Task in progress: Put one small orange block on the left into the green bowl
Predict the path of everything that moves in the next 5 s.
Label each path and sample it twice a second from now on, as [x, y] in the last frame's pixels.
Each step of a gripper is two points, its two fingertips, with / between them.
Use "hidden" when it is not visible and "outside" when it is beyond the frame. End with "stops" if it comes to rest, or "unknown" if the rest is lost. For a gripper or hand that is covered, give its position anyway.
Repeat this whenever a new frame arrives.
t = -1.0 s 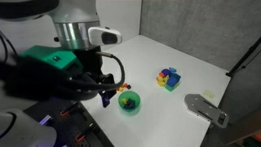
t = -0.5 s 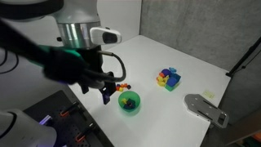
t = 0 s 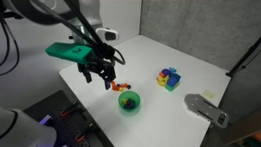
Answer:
gripper: [107, 90]/[90, 83] [110, 80]/[95, 76] [113, 78]/[100, 75] [115, 78]/[103, 75] [118, 74]/[106, 74] [119, 74]/[108, 74] [116, 75]/[105, 76] [115, 79]/[104, 81] [116, 80]/[106, 82] [117, 81]/[107, 83] [114, 82]/[111, 83]

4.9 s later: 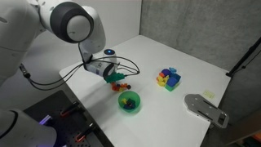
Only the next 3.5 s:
small orange block: [113, 83] [115, 81] [123, 82] [131, 83] [132, 93] [131, 105] [131, 107] [131, 107]
gripper: [115, 82]/[110, 83] [116, 79]/[113, 80] [123, 75]/[120, 76] [133, 80]/[129, 81] [135, 92]/[131, 92] [134, 97]/[124, 95] [136, 93]/[123, 90] [139, 89]/[126, 83]

